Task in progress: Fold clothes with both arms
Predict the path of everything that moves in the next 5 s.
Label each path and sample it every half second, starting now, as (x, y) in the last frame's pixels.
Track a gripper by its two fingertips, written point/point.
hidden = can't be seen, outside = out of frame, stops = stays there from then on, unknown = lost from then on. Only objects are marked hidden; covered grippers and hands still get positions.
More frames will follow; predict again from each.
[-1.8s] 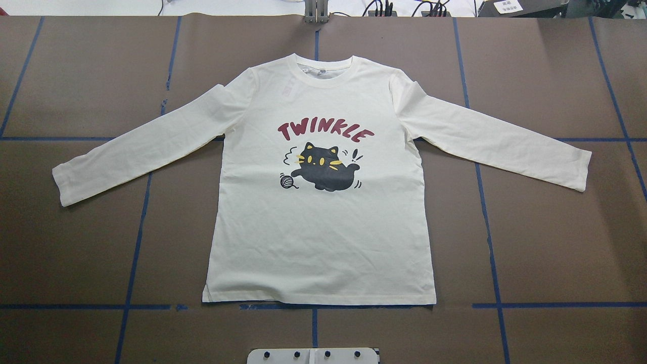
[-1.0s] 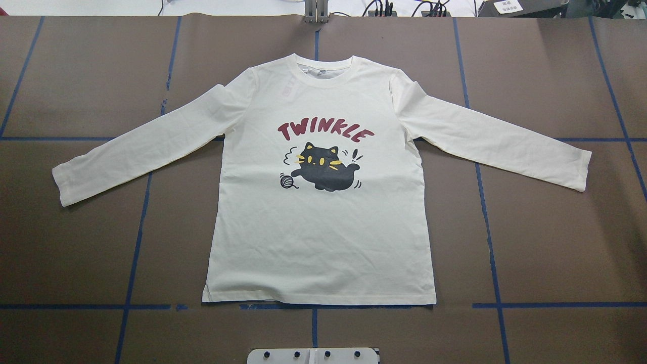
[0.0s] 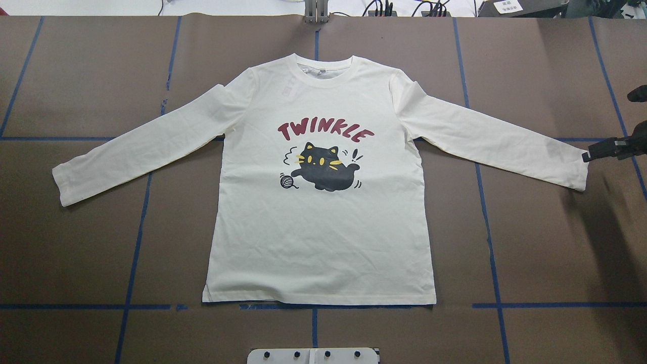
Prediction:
white long-sleeve shirt: (319, 176) (319, 176) (319, 176) (319, 176) (319, 176) (316, 176) (309, 176) (301, 177) (296, 180) stops
robot's right gripper: (586, 158)/(618, 156) (573, 166)/(606, 165) (572, 173)/(603, 172) (570, 174)/(593, 174) (573, 171)/(576, 171) (561, 153)/(562, 153) (484, 108)/(485, 108) (376, 45)/(378, 45) (297, 66)/(298, 67) (265, 104)/(266, 104) (216, 152)/(225, 151)

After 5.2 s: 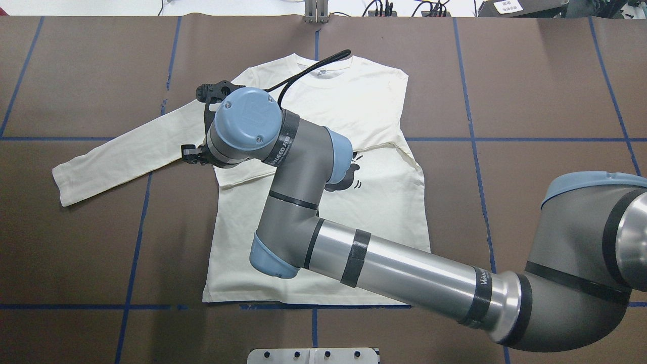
robot's left gripper: outside outside outside (6, 154)/(42, 144) (32, 177)/(68, 166) (38, 187)/(74, 177) (46, 190)/(79, 182) (52, 189)/(77, 183) (60, 188)/(74, 184) (71, 184)/(72, 183) (85, 172)/(86, 172)
robot's right gripper: (205, 161)/(225, 160) (209, 160)/(251, 158) (301, 122)/(342, 125) (423, 101)/(463, 100) (502, 98)/(541, 93) (520, 102)/(558, 97) (520, 102)/(558, 98) (519, 101)/(557, 97) (519, 101)/(557, 97) (520, 102)/(558, 97) (528, 107)/(567, 102)

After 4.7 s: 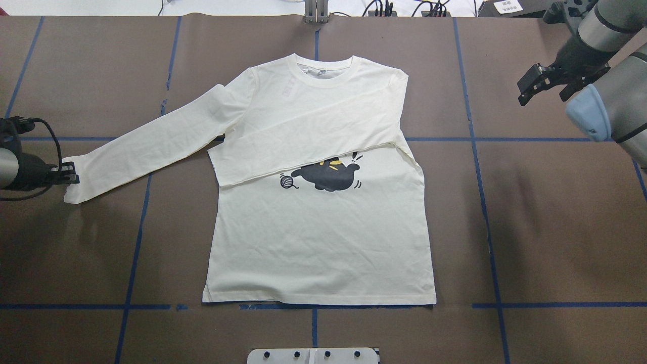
white long-sleeve shirt: (297, 181) (304, 181) (311, 181) (317, 182) stops
robot's left gripper: (76, 180)/(77, 180) (109, 153)/(110, 153) (184, 97)/(185, 97) (242, 39)/(243, 39) (319, 74)/(321, 73) (371, 103)/(372, 103) (401, 150)/(416, 145) (376, 157)/(413, 146) (328, 155)/(365, 147) (231, 158)/(271, 161) (176, 160)/(217, 168)
robot's right gripper: (522, 103)/(560, 99) (540, 112)/(578, 108) (571, 129)/(610, 126) (576, 133)/(615, 130) (576, 134)/(615, 131) (574, 133)/(612, 130) (567, 130)/(605, 128) (557, 126)/(595, 124) (504, 144)/(541, 147) (447, 214)/(484, 220) (416, 277)/(454, 283)

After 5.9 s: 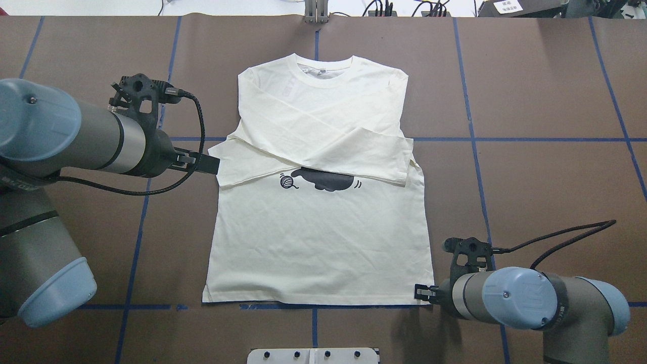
white long-sleeve shirt: (319, 184) (319, 184) (319, 184) (319, 184) (319, 184) (319, 184) (319, 184) (319, 184) (319, 184) (319, 185) (317, 199)
robot's left gripper: (174, 160)/(215, 168) (174, 160)/(215, 168) (177, 187)/(216, 185) (188, 260)/(223, 249) (196, 299)/(224, 288) (198, 306)/(220, 297) (196, 302)/(218, 294) (197, 302)/(218, 294) (205, 297)/(212, 294) (210, 295)/(210, 295) (206, 323)/(206, 323)
robot's right gripper: (418, 294)/(445, 298) (430, 296)/(431, 296) (425, 293)/(426, 294) (420, 292)/(421, 292) (417, 292)/(418, 293) (416, 293)/(417, 293) (417, 293)/(418, 293) (418, 293)/(419, 293) (418, 293)/(419, 293) (420, 291)/(421, 291) (440, 302)/(441, 302)

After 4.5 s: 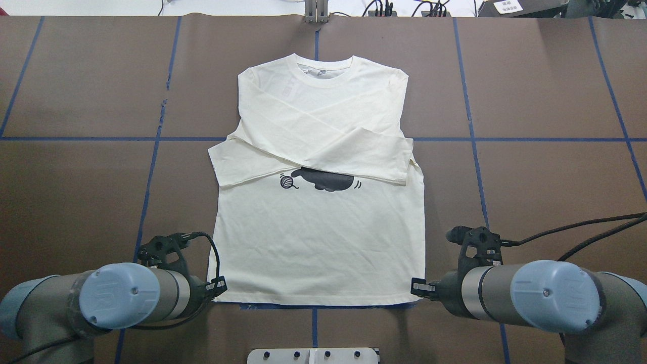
white long-sleeve shirt: (319, 184) (318, 198) (319, 225) (319, 244) (319, 226) (319, 208) (315, 191) (315, 184) (315, 179) stops
robot's left gripper: (210, 295)/(210, 294) (206, 320)/(206, 320) (180, 344)/(180, 344) outside (175, 352)/(175, 352) (186, 257)/(186, 257) (178, 180)/(178, 180) (198, 149)/(199, 149) (204, 132)/(205, 132) (205, 131)/(205, 131) (214, 127)/(214, 127)
robot's right gripper: (419, 291)/(420, 291) (437, 300)/(438, 300) (463, 335)/(464, 335) (461, 363)/(462, 363) (432, 319)/(433, 319) (427, 227)/(428, 227) (427, 156)/(428, 156) (414, 115)/(415, 115) (413, 111)/(414, 112) (416, 113)/(416, 113) (409, 113)/(410, 114)

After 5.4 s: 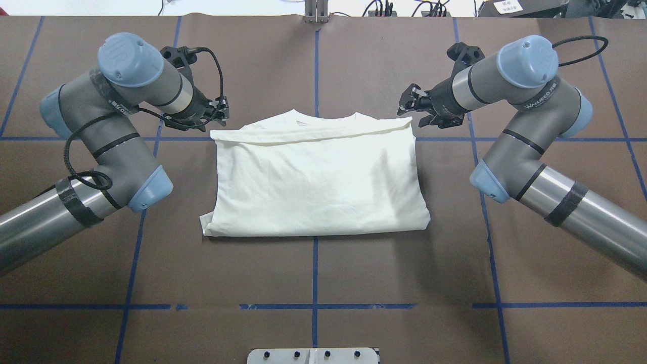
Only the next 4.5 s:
white long-sleeve shirt: (316, 177) (316, 177) (316, 177) (317, 178) (324, 187) (363, 235) (374, 250) stops
robot's left gripper: (206, 128)/(222, 124) (195, 127)/(230, 117) (194, 126)/(232, 116) (192, 129)/(230, 118) (193, 129)/(231, 119) (196, 127)/(233, 117) (207, 142)/(245, 131) (244, 225)/(279, 208) (250, 259)/(281, 242) (250, 259)/(269, 247)
robot's right gripper: (400, 114)/(418, 124) (406, 165)/(437, 179) (409, 210)/(440, 219) (411, 217)/(423, 221) (423, 241)/(424, 242) (450, 329)/(451, 329) (433, 335)/(453, 335) (416, 247)/(450, 255) (417, 228)/(450, 237) (414, 227)/(448, 235)

